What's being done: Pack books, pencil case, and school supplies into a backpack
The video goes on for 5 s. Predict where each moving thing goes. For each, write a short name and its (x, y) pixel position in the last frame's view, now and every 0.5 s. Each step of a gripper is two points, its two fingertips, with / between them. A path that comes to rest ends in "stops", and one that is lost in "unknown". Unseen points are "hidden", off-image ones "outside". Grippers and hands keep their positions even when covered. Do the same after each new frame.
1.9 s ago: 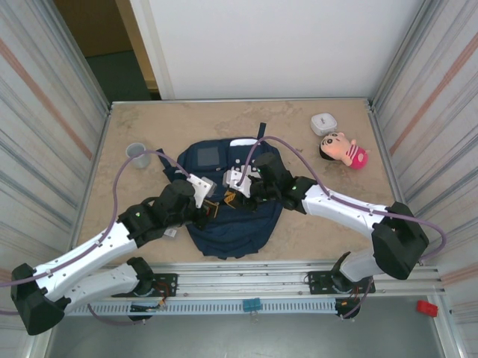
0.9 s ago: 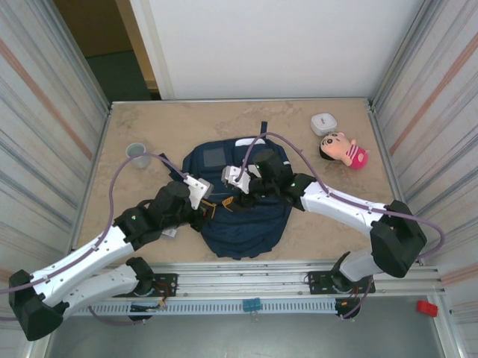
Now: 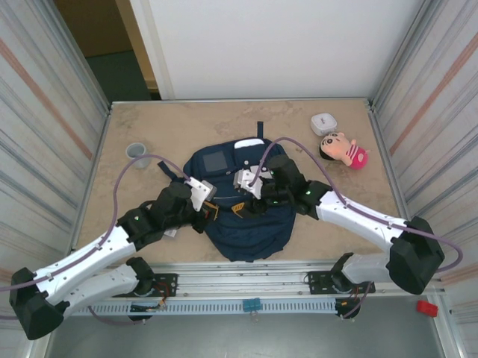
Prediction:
clear plastic pencil case: (161, 230) (161, 230) (161, 230) (161, 230) (161, 230) (161, 230) (161, 230) (161, 230) (161, 230) (165, 214) (169, 195)
robot's left gripper: (215, 208)/(216, 209) (216, 208)/(216, 209) (211, 202)/(211, 202) (210, 189)/(211, 190) (184, 180)/(205, 181) (149, 205)/(172, 188) (143, 240)/(159, 218) (149, 245)/(162, 224) (153, 241)/(163, 223) (156, 237)/(162, 224) (154, 212)/(162, 202)
robot's right gripper: (233, 204)/(237, 187) (228, 204)/(230, 189) (232, 197)/(232, 196) (234, 194)/(234, 192) (229, 188)/(235, 173) (217, 161)/(228, 150) (217, 161)/(228, 151) (217, 165)/(228, 155) (217, 167)/(228, 156) (219, 166)/(229, 155) (220, 164)/(229, 154)

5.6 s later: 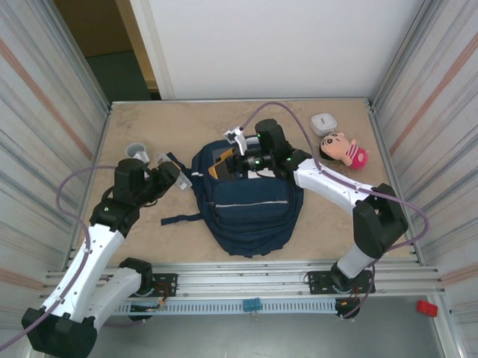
clear plastic pencil case: (174, 172) (178, 166) (181, 164) (203, 157) (238, 146) (255, 143) (258, 141) (265, 141) (277, 143) (281, 177) (277, 203)
robot's left gripper: (169, 175)/(176, 168) (174, 170)/(180, 161) (181, 167)/(186, 159) (179, 166)/(191, 152) (213, 169)/(230, 182) (245, 199)/(247, 223) (245, 197)/(247, 214) (247, 187)/(250, 201) (247, 186)/(248, 187) (240, 168)/(241, 170) (249, 168)/(250, 169)
robot's right gripper: (210, 168)/(217, 159) (191, 173)/(197, 163) (189, 173)/(194, 168) (199, 170)/(202, 168) (245, 155)/(248, 155) (259, 154)/(262, 154) (262, 153)/(265, 153) (270, 154)/(273, 154) (280, 154)/(283, 154) (294, 177)/(296, 177) (283, 222)/(285, 222)

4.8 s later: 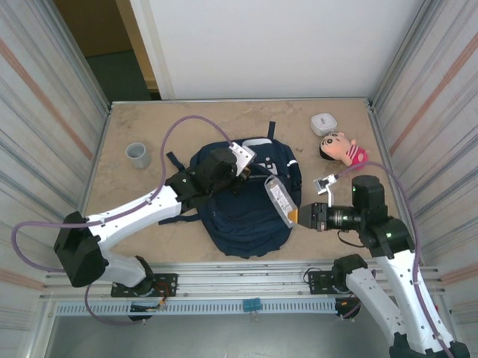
clear plastic pencil case: (282, 201) (270, 205) (279, 192) (267, 188) (259, 188) (255, 193) (257, 195) (257, 196) (255, 196) hidden hidden
robot's left gripper: (243, 166)/(245, 167) (251, 169)/(253, 170) (254, 170)/(255, 171) (257, 172)/(258, 173) (257, 171)/(258, 172) (253, 173)/(254, 174) (259, 184)/(260, 185) (233, 185)/(245, 197) (220, 194)/(233, 209) (210, 193)/(225, 207) (201, 194)/(218, 202)
robot's right gripper: (289, 212)/(291, 212) (275, 212)/(278, 214) (278, 197)/(280, 200) (261, 190)/(263, 194) (251, 182)/(255, 191) (276, 173)/(281, 186) (269, 172)/(274, 186) (275, 169)/(277, 177) (277, 171)/(280, 181) (279, 172)/(287, 180) (251, 209)/(262, 191)

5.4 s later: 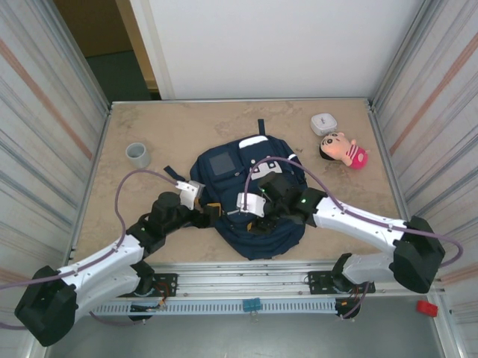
navy blue backpack: (252, 195) (254, 197) (255, 197) (255, 198) (255, 202) (247, 197) (243, 192) stops
robot's left gripper: (201, 196)/(218, 204) (213, 201)/(226, 213) (224, 202)/(232, 216) (229, 212)/(230, 213) (239, 227)/(239, 228) (221, 209)/(221, 209) (215, 205)/(215, 205) (216, 209)/(217, 209) (223, 217)/(223, 217) (233, 219)/(238, 228) (223, 200)/(232, 220)
robot's right gripper: (249, 222)/(252, 202) (256, 199)/(256, 197) (258, 201)/(258, 199) (257, 197)/(257, 196) (253, 194)/(253, 193) (259, 201)/(271, 190) (242, 211)/(256, 215) (232, 200)/(236, 204) (234, 194)/(235, 195) (231, 194)/(232, 195) (240, 192)/(241, 192)

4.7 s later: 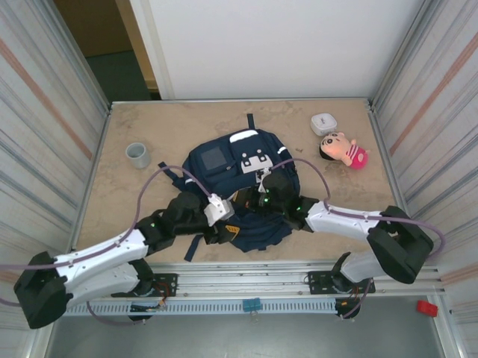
navy blue backpack: (243, 189) (246, 189) (248, 189) (249, 189) (249, 189) (249, 189) (248, 189) (243, 192) (239, 192) (233, 192) (229, 193)
robot's left gripper: (232, 213)/(238, 229) (223, 201)/(232, 221) (235, 197)/(241, 218) (238, 204)/(239, 205) (239, 204)/(239, 205) (239, 204)/(239, 205) (233, 201)/(233, 201) (242, 203)/(248, 222) (249, 205)/(249, 205) (228, 201)/(234, 214) (250, 200)/(252, 206)
robot's right gripper: (235, 194)/(236, 195) (242, 192)/(243, 192) (244, 193)/(245, 194) (245, 193)/(253, 194) (252, 214)/(263, 210) (252, 210)/(253, 210) (276, 195)/(277, 195) (267, 206)/(268, 206) stops

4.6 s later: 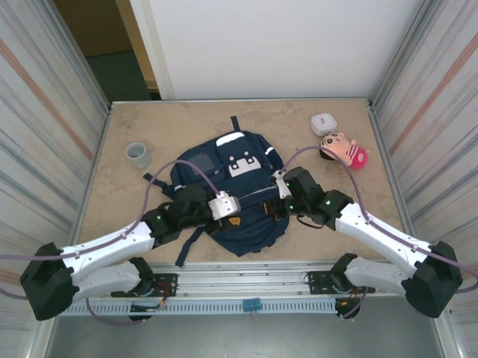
navy blue backpack: (232, 192) (229, 193) (223, 197) (216, 201) (211, 202) (208, 203) (205, 204) (204, 203) (204, 197) (211, 197) (218, 196)
robot's left gripper: (231, 200)/(238, 217) (249, 203)/(250, 204) (234, 211)/(234, 212) (229, 212)/(230, 213) (206, 188)/(221, 204) (186, 199)/(205, 204) (204, 174)/(222, 191) (223, 211)/(225, 236) (218, 205)/(218, 206) (228, 203)/(228, 204) (235, 173)/(248, 198)
robot's right gripper: (267, 204)/(267, 204) (271, 201)/(272, 201) (276, 192)/(277, 192) (264, 186)/(266, 186) (260, 197)/(273, 199) (241, 231)/(247, 230) (237, 222)/(250, 216) (265, 204)/(279, 199) (267, 195)/(280, 194) (265, 192)/(278, 192) (269, 180)/(286, 184)

